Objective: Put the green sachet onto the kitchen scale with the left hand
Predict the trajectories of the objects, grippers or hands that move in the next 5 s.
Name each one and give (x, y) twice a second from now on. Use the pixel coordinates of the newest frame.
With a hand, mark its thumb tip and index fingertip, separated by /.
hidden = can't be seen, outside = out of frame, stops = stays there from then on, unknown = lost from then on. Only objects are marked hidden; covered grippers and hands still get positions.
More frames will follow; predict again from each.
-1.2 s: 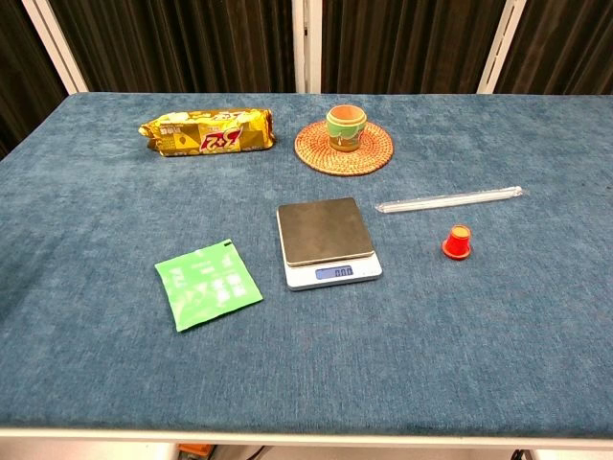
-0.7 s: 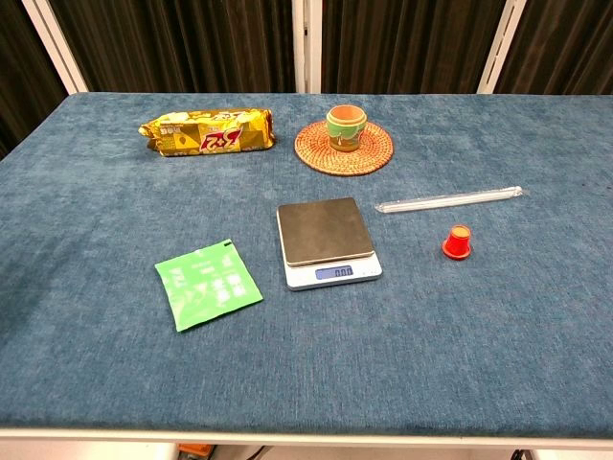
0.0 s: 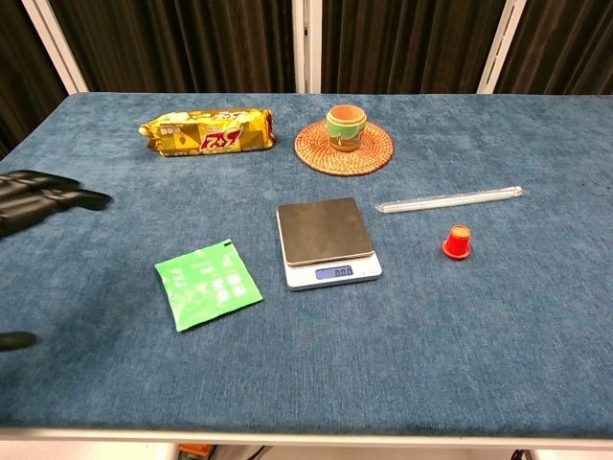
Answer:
green tea sachet: (207, 285) (207, 285) (207, 284) (212, 271) (209, 258) (205, 245) (216, 216) (266, 189) (318, 202) (331, 224) (324, 232)
left robot hand: (35, 339)/(110, 200) (113, 342)/(180, 221) (162, 333)/(220, 227) (187, 309)/(230, 240) (187, 289)/(208, 258) (183, 271)/(186, 257) (192, 240)/(185, 232) (242, 212)/(234, 205) (294, 225)/(290, 217) (309, 245)/(330, 211) (288, 253)/(325, 178)

